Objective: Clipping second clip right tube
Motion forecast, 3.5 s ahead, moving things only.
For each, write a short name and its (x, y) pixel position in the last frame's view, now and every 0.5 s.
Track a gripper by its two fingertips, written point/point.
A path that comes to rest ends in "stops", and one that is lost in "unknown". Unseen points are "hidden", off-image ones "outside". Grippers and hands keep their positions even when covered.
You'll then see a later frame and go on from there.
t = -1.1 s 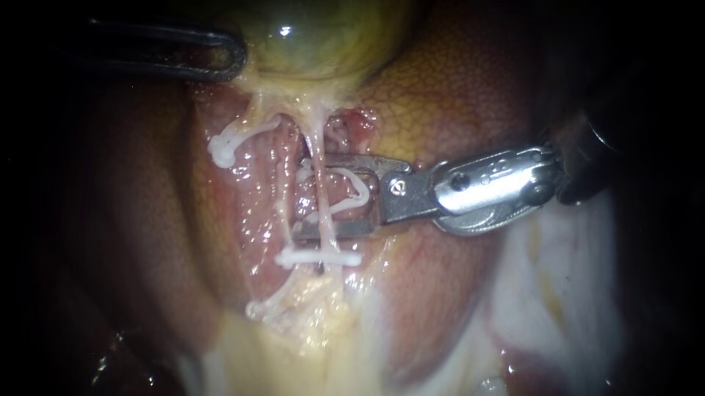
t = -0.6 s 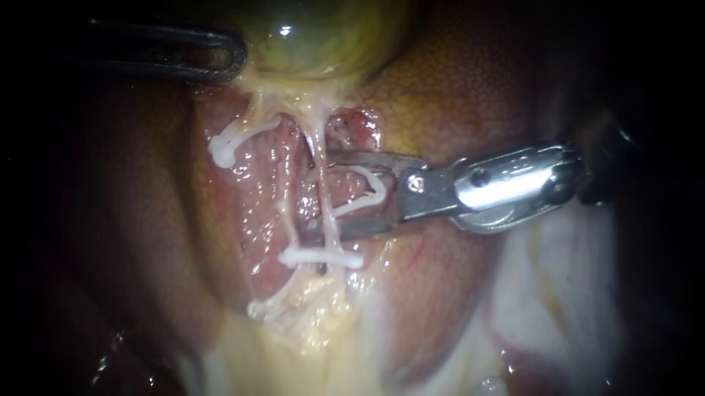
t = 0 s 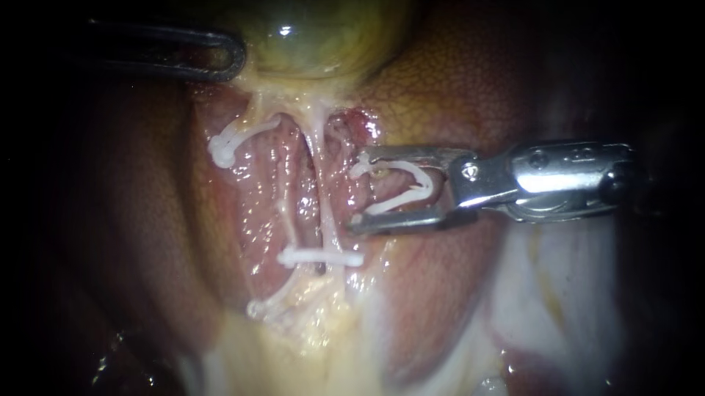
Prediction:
white surgical clip: (395, 185) (397, 191) (367, 206) (336, 213) (325, 233) (319, 240) (315, 235) (314, 232)
right gripper: (360, 154)/(347, 225) (360, 166)/(352, 227) (332, 185)/(319, 244) (300, 194)/(290, 251) (282, 215)/(285, 280) (271, 226)/(279, 284) (265, 231)/(271, 268) (263, 233)/(267, 256)

